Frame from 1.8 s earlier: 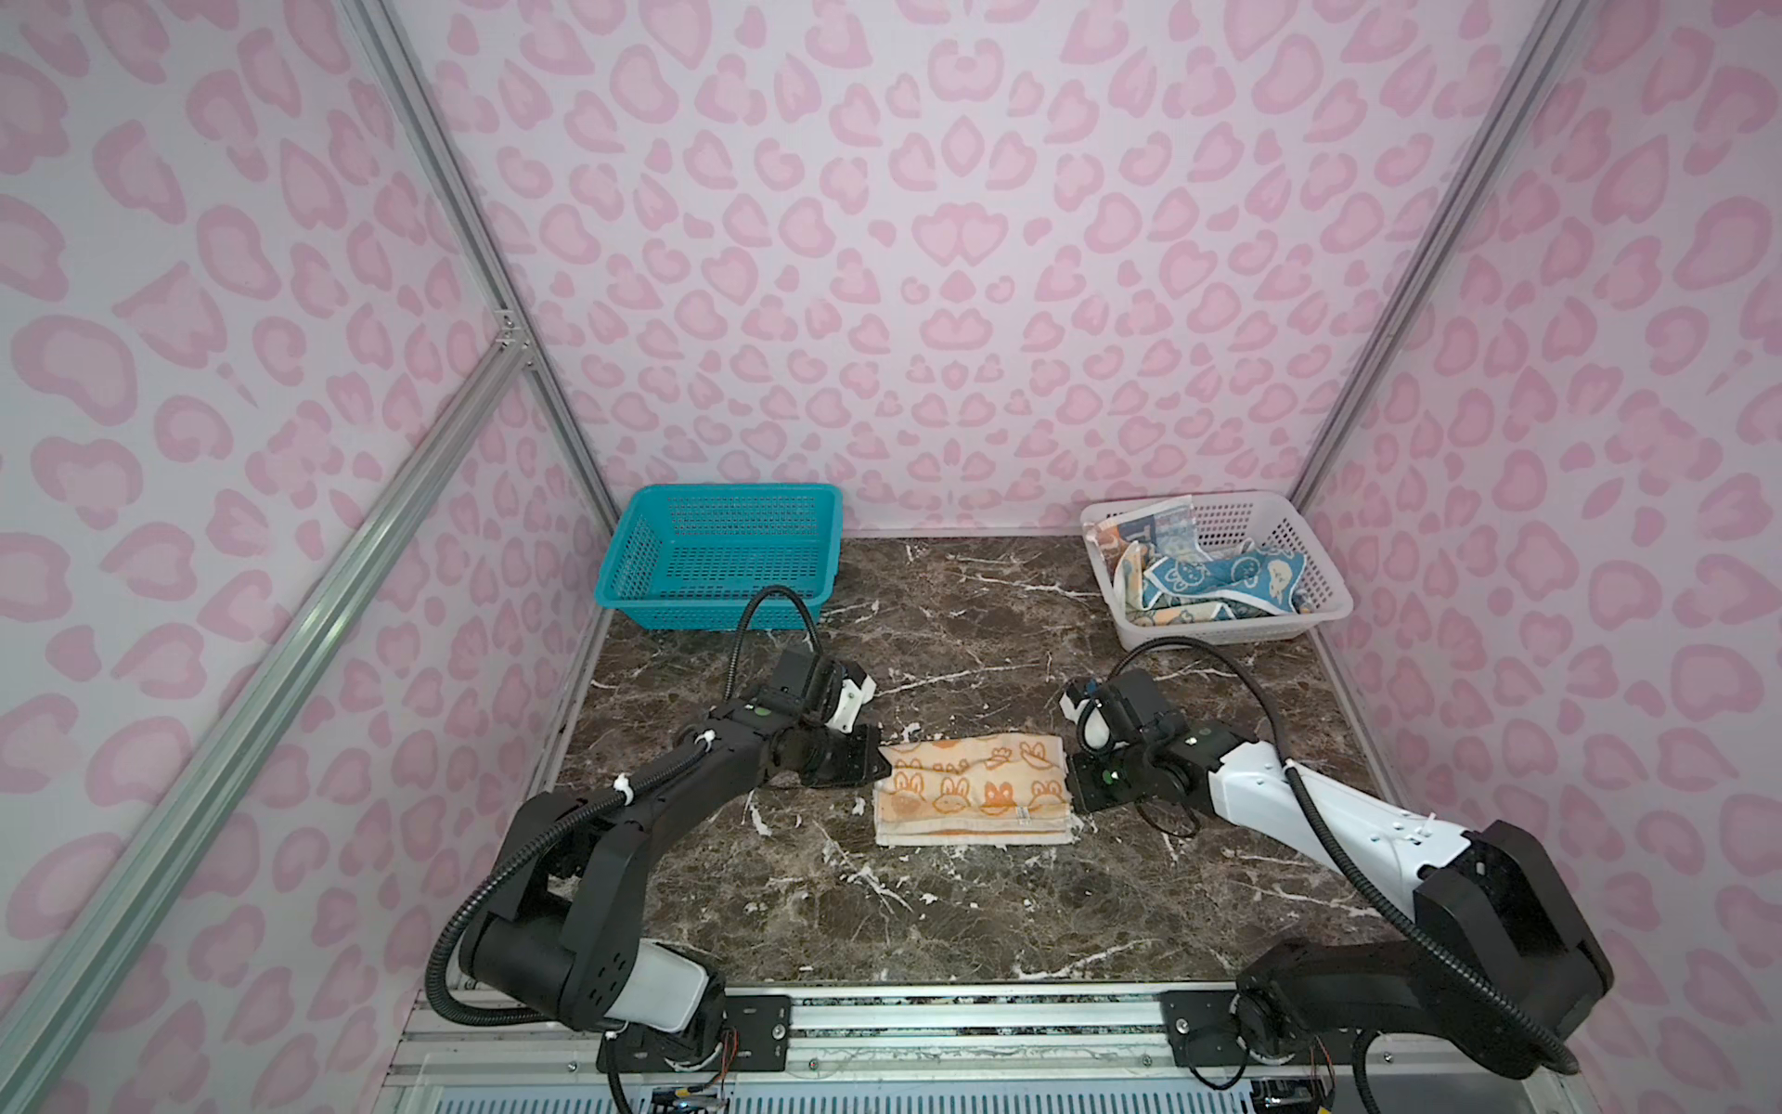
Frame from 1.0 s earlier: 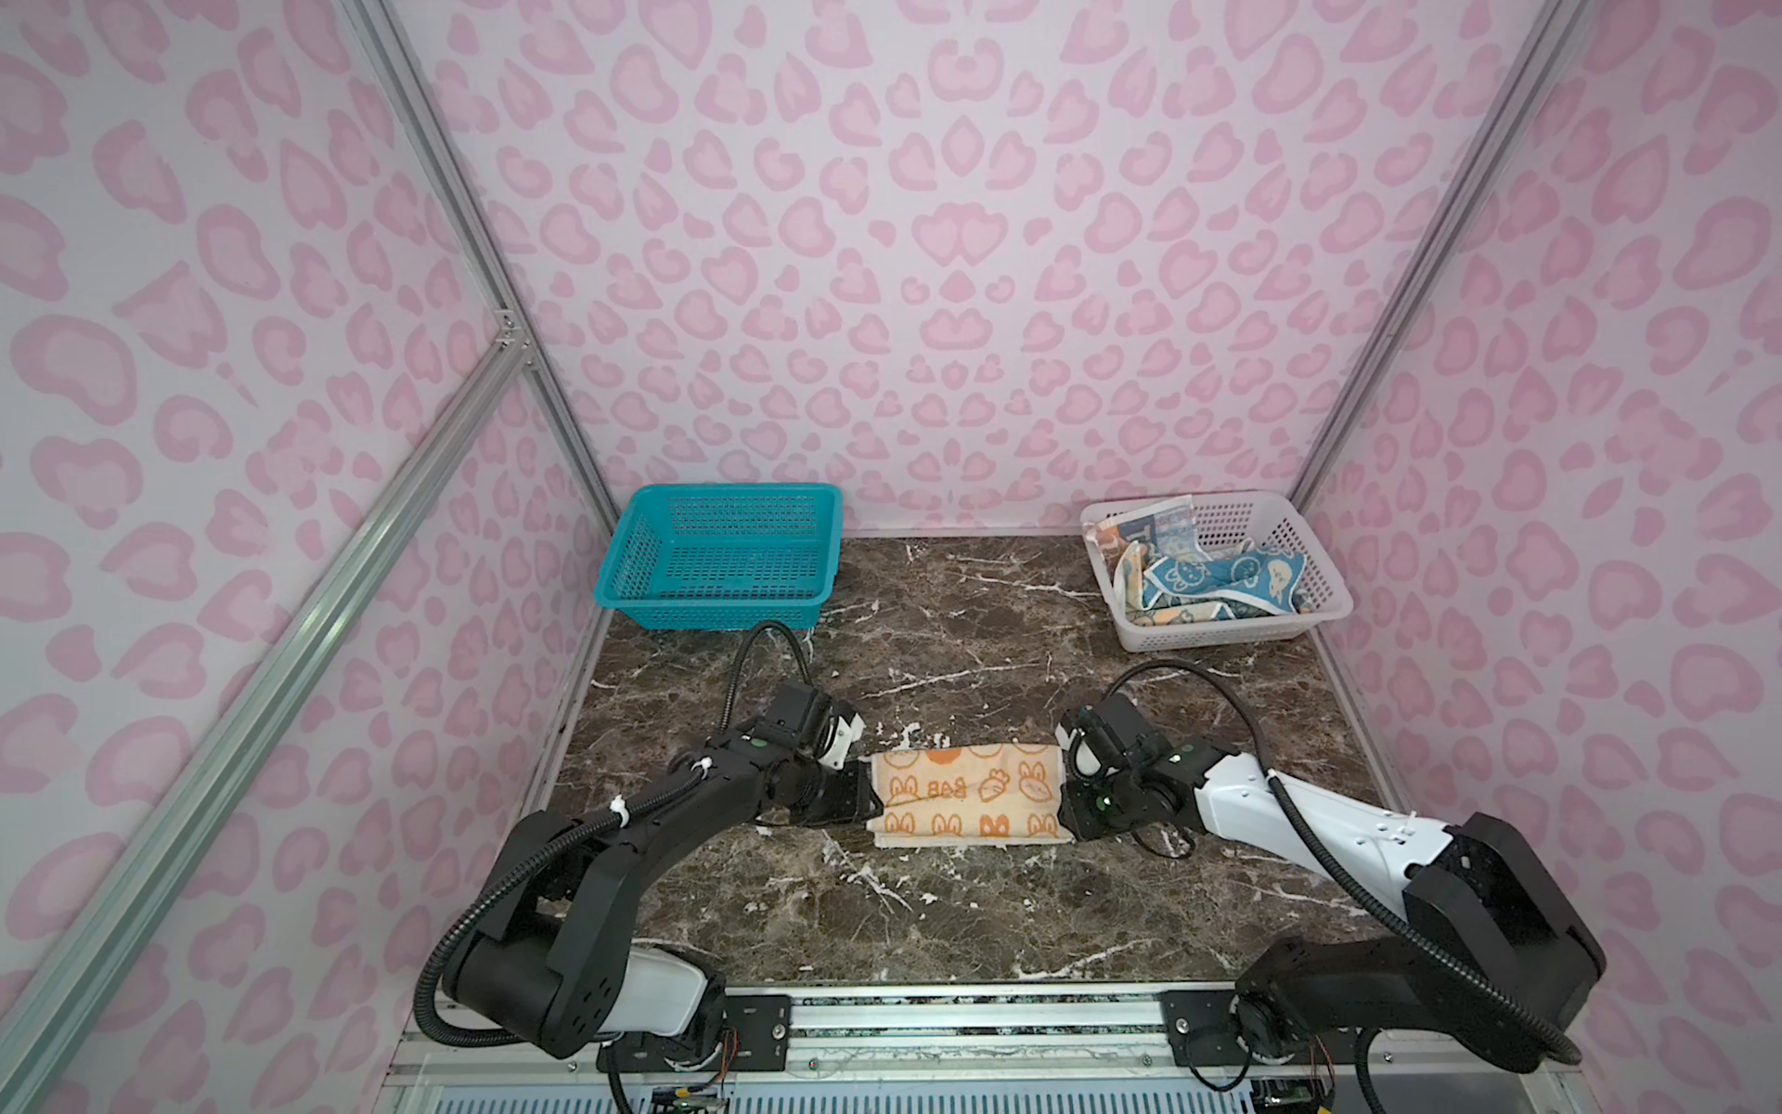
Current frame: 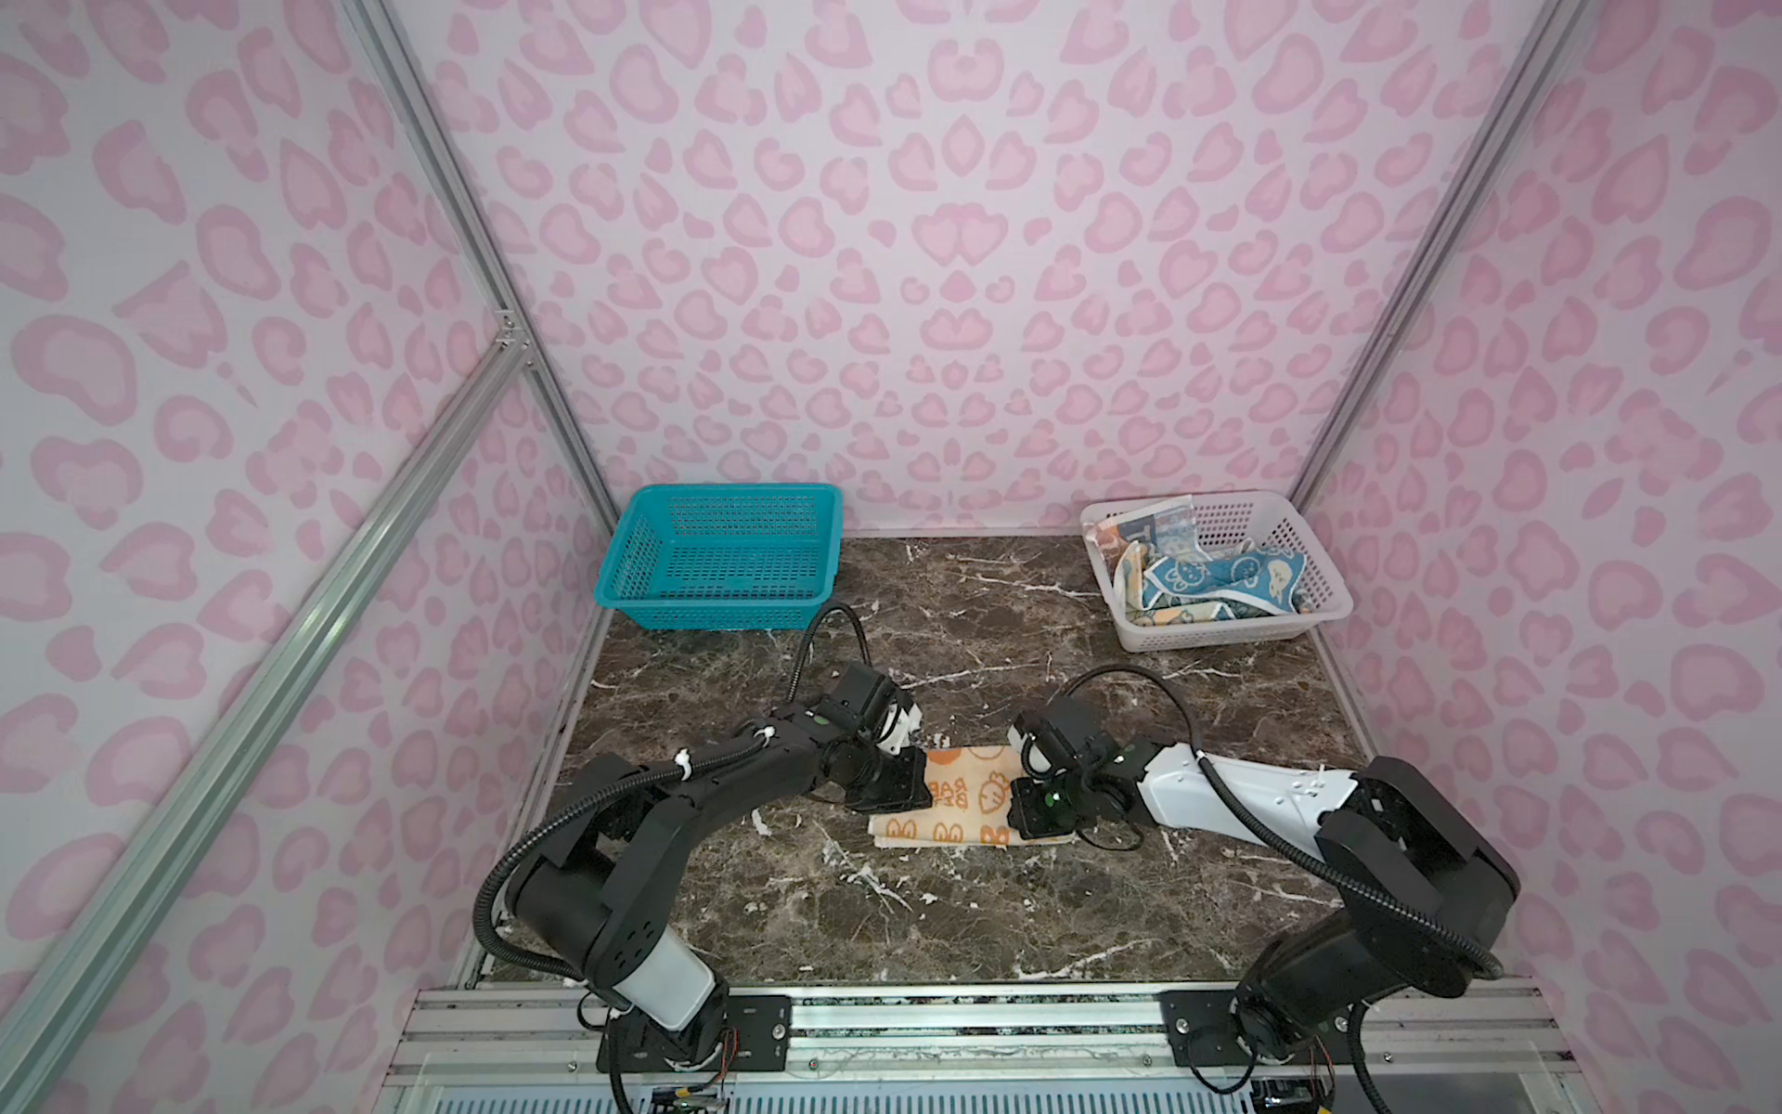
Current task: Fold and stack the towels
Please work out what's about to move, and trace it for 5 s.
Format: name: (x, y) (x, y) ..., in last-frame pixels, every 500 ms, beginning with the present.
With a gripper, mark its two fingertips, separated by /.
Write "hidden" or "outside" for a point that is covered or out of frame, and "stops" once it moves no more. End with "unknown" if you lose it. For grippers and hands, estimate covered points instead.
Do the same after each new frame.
robot's left gripper: (929, 798)/(931, 798) (913, 822)/(913, 822) (898, 809)/(904, 809) (889, 815)/(894, 815) (841, 735)/(869, 730) (750, 733)/(793, 710) (733, 747)/(786, 712) (795, 776)/(845, 745) (868, 789)/(906, 763) (895, 783)/(916, 768) (908, 770)/(909, 770)
robot's right gripper: (1009, 821)/(1016, 820) (1026, 805)/(1033, 805) (1040, 819)/(1047, 818) (1024, 793)/(1039, 787) (950, 809)/(983, 766) (911, 840)/(934, 786) (904, 844)/(920, 805) (916, 808)/(919, 803) (928, 795)/(931, 791) (923, 798)/(928, 792) (920, 816)/(940, 788)

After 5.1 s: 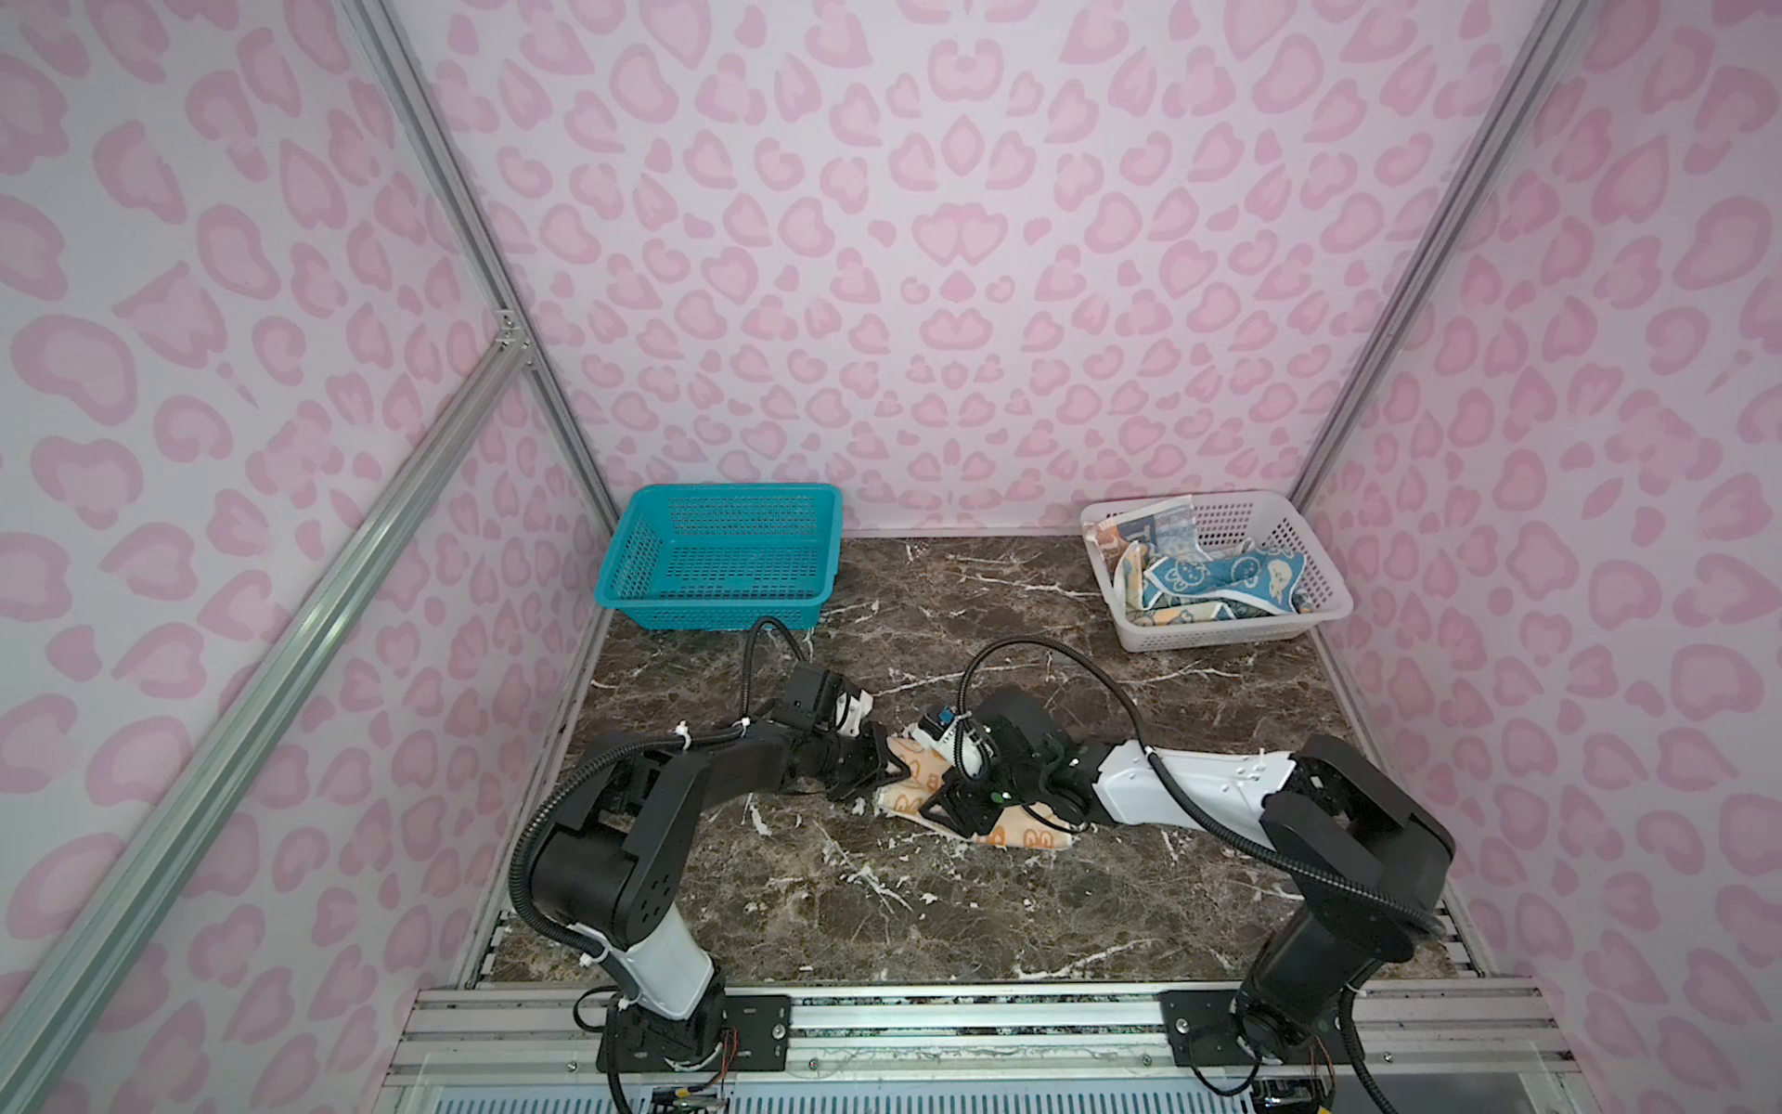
orange rabbit towel: (972, 791) (938, 755) (910, 624) (827, 549) (785, 535) (743, 568) (732, 571) stops
robot's left gripper: (907, 770)/(908, 769) (904, 708)/(905, 708) (889, 584)/(890, 584) (805, 507)/(806, 507) (720, 510)/(721, 509) (708, 541)/(709, 541) (672, 544)/(701, 537) (642, 550)/(695, 538) (677, 583)/(727, 570) (706, 557)/(760, 550) (706, 534)/(771, 539)
robot's right gripper: (922, 812)/(944, 782) (939, 791)/(984, 747) (953, 748)/(1008, 711) (950, 731)/(1005, 694) (946, 722)/(1003, 685) (946, 720)/(1003, 681) (948, 717)/(1005, 679) (949, 711)/(1007, 673) (1005, 645)/(1072, 619) (1130, 599)/(1204, 596) (1194, 601)/(1266, 612)

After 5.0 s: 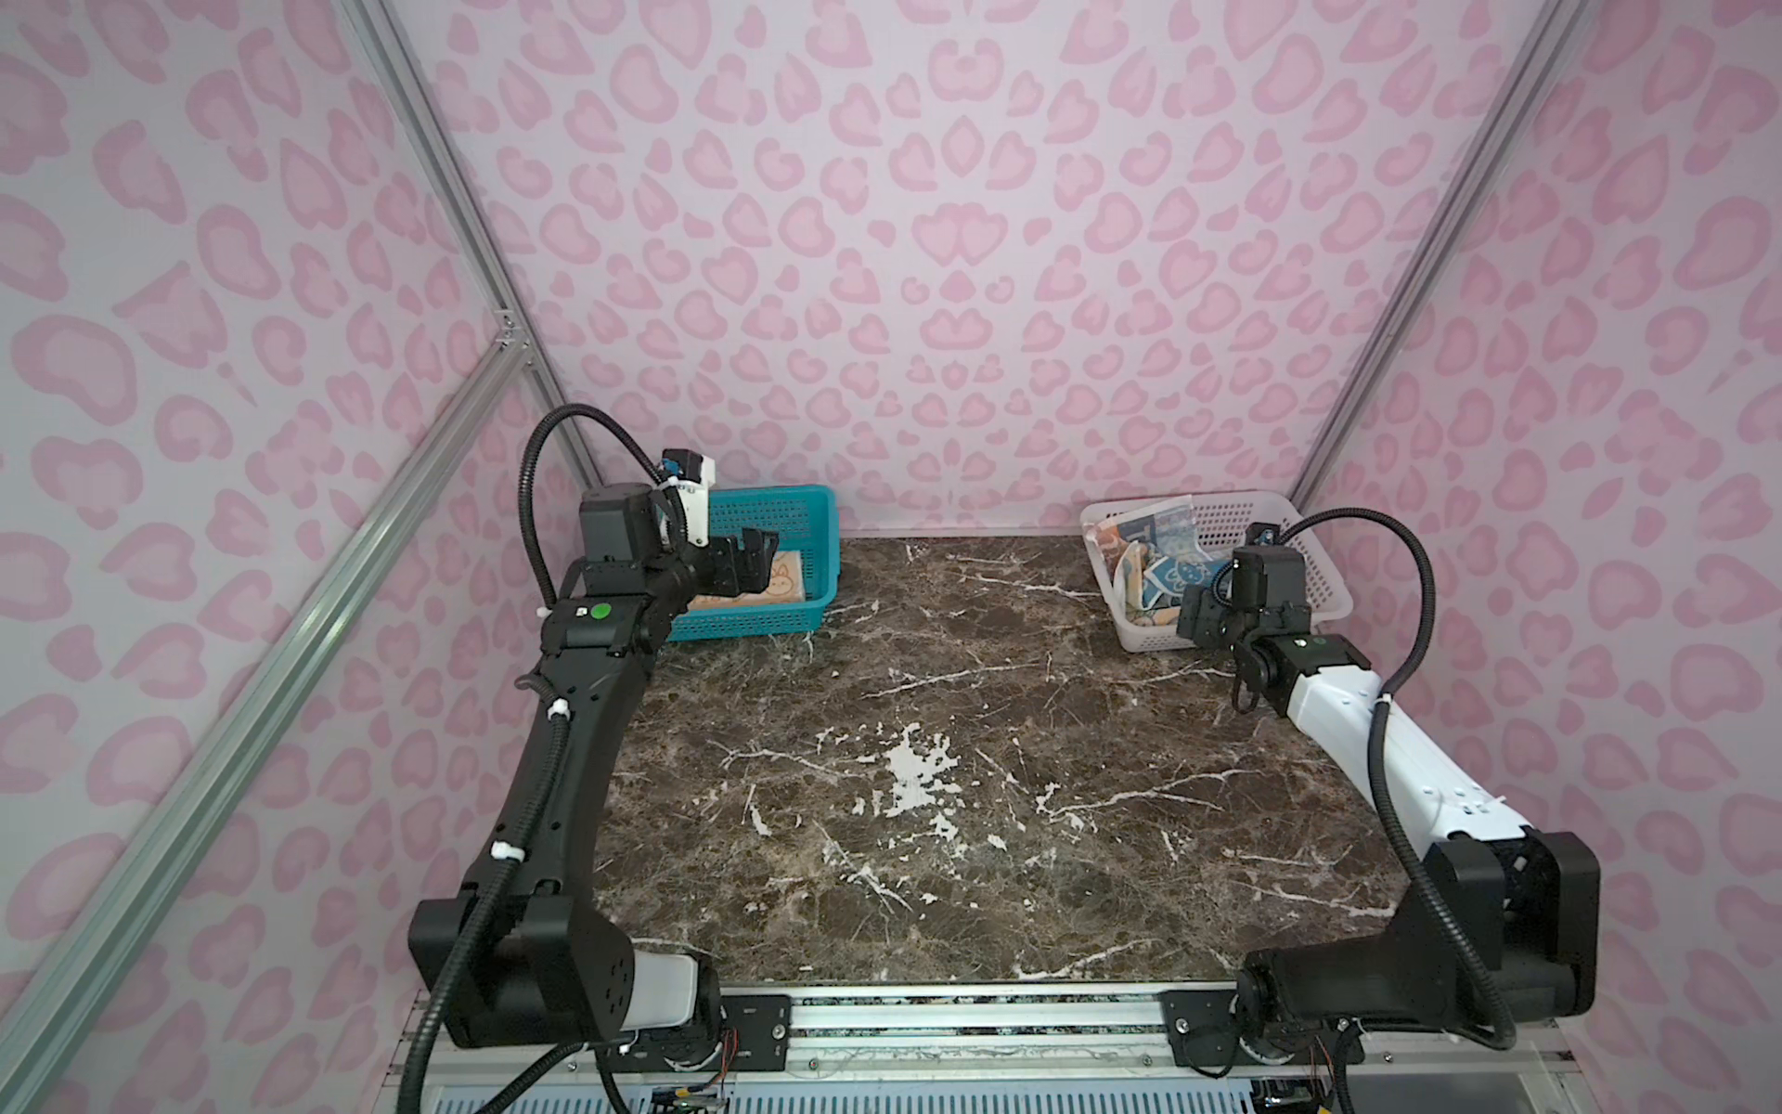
blue rabbit towel: (1214, 582) (1214, 582) (1214, 582) (1212, 583) (1209, 585) (1208, 585) (1204, 567) (1195, 538) (1154, 541) (976, 673) (952, 708)
robot's left gripper: (706, 534)/(771, 539) (751, 629)/(812, 640) (771, 683)/(829, 688) (787, 693)/(841, 696) (791, 690)/(845, 691) (802, 685)/(855, 687) (811, 674)/(864, 676) (818, 654)/(869, 658) (820, 625)/(872, 636) (812, 637)/(865, 655) (852, 680)/(901, 707)
robot's right gripper: (1194, 601)/(1266, 612) (1227, 586)/(1290, 602) (1236, 584)/(1280, 599) (1253, 586)/(1254, 586) (1230, 567)/(1272, 580) (1246, 578)/(1261, 584) (1242, 545)/(1243, 546) (1242, 466)/(1243, 467) (1164, 396)/(1166, 395) (1017, 589)/(1018, 589) (1003, 678)/(1007, 681)

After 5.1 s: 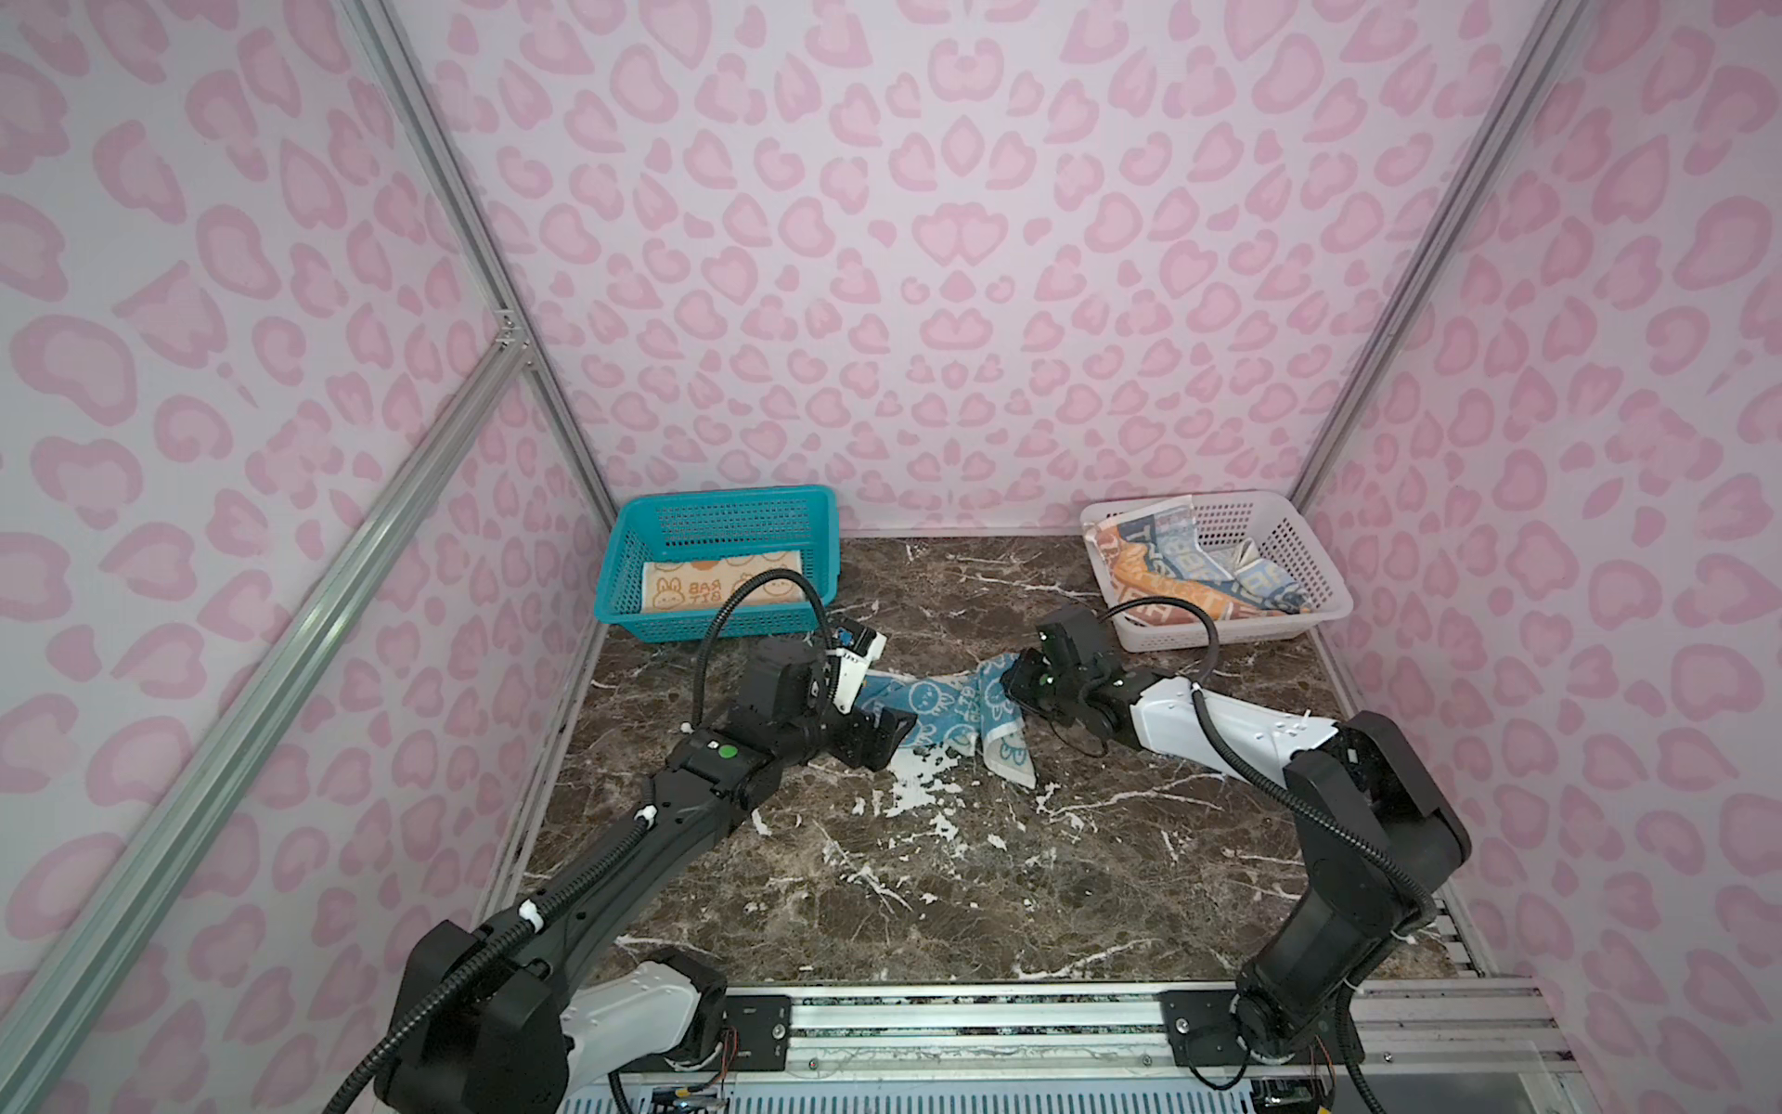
robot's left gripper: (862, 687)/(911, 716) (931, 733)/(976, 766) (968, 755)/(1009, 782) (999, 760)/(1003, 763) (989, 751)/(989, 751) (956, 721)/(958, 723) (925, 758)/(933, 765) (934, 773)/(949, 780) (912, 783)/(941, 793) stops
robot's right gripper: (1003, 677)/(1016, 685) (1033, 656)/(1071, 659) (1066, 721)/(1105, 715) (1043, 752)/(1078, 744) (1016, 732)/(1040, 726) (1013, 690)/(1014, 690) (1021, 750)/(1023, 750) (998, 792)/(1029, 774) (983, 791)/(1013, 767) (981, 780)/(1003, 763) (996, 757)/(1001, 754)

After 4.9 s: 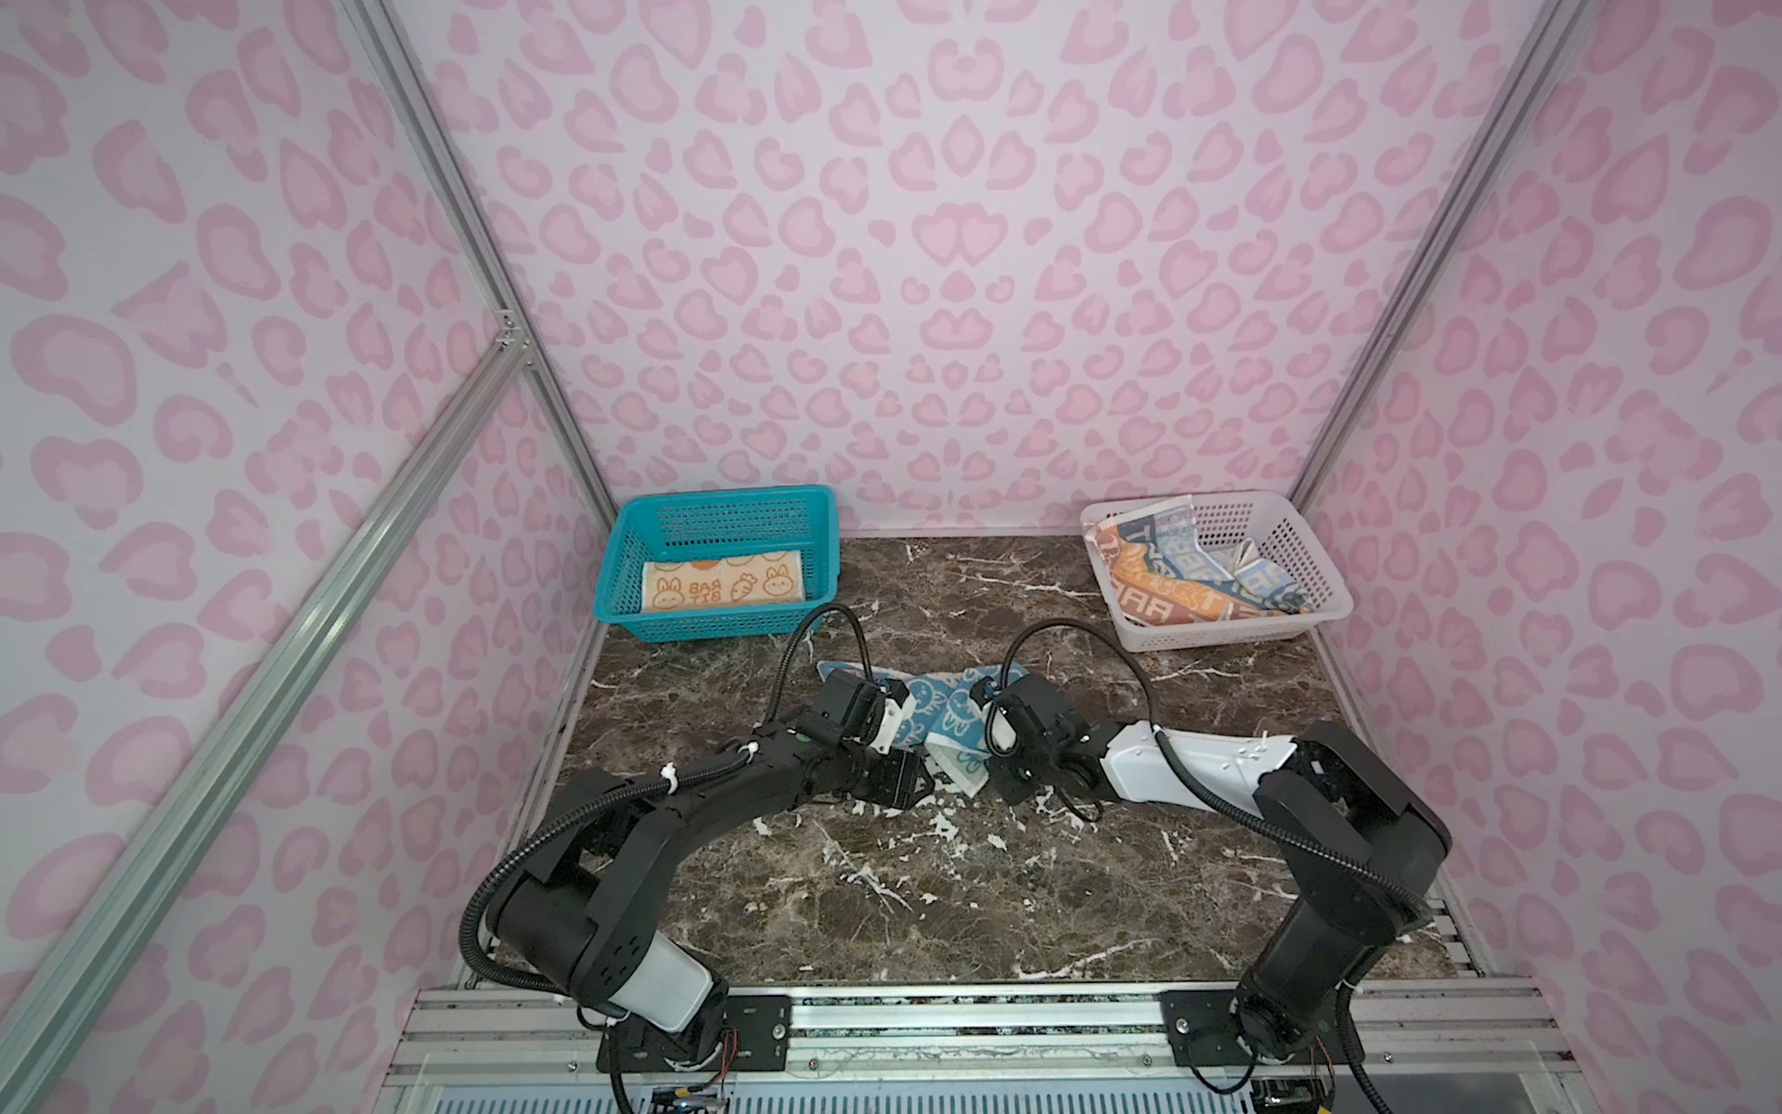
blue rabbit towel: (941, 716) (941, 714) (942, 709) (946, 698) (947, 696) (947, 696) (951, 694) (955, 681) (958, 658) (966, 662) (974, 723)
robot's left gripper: (902, 776)/(932, 783) (907, 771)/(937, 778) (915, 751)/(947, 757) (951, 732)/(982, 743) (965, 736)/(997, 751) (977, 746)/(1008, 760) (989, 758)/(993, 759) (962, 711)/(963, 711) (900, 606)/(900, 607) (856, 573)/(857, 574) (871, 551)/(872, 552)
robot's right gripper: (995, 765)/(999, 762) (994, 756)/(996, 755) (994, 668)/(995, 668) (1000, 645)/(1001, 645) (1001, 633)/(1001, 634) (1005, 632)/(1006, 633) (1011, 634)/(1012, 635) (1026, 631)/(1027, 631) (1065, 607)/(1066, 607) (1080, 619)/(1081, 617) (1114, 564)/(1115, 563)

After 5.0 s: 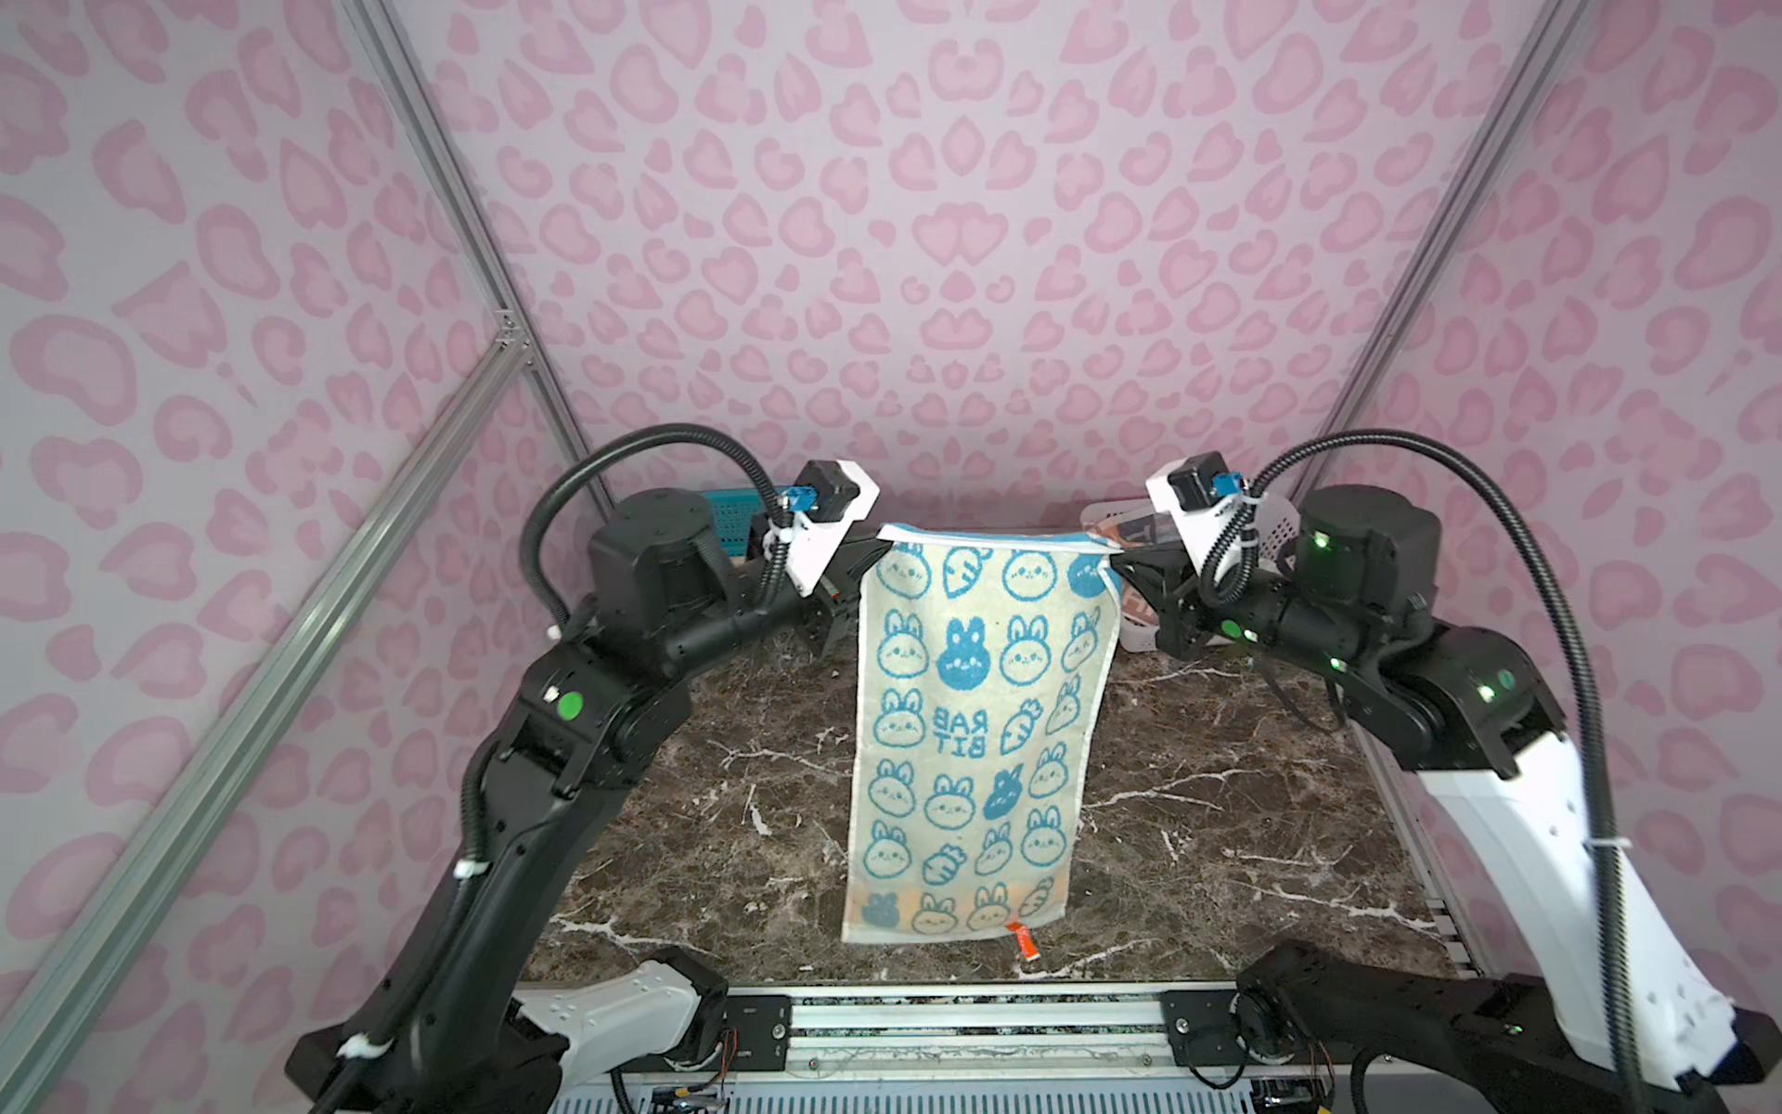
blue rabbit towel: (975, 727) (986, 722) (991, 738) (997, 763) (997, 769) (997, 774) stops
robot's left gripper: (876, 549)/(877, 549) (895, 566)/(895, 566) (900, 616)/(901, 616) (912, 700)/(913, 701) (914, 739)/(914, 739) (919, 761)/(919, 761) (920, 803)/(921, 804) (924, 822)/(924, 822) (935, 806)/(935, 806) (930, 844)/(931, 844) (916, 841)/(929, 851)
robot's right gripper: (1112, 559)/(1113, 558) (1062, 584)/(1063, 583) (1069, 633)/(1071, 633) (1077, 702)/(1078, 701) (1077, 745)/(1078, 744) (1077, 779)/(1078, 778) (1075, 828)/(1076, 826) (1073, 837)/(1073, 836) (1080, 800)/(1081, 799) (1084, 848)/(1087, 839) (1083, 839)/(1095, 810)

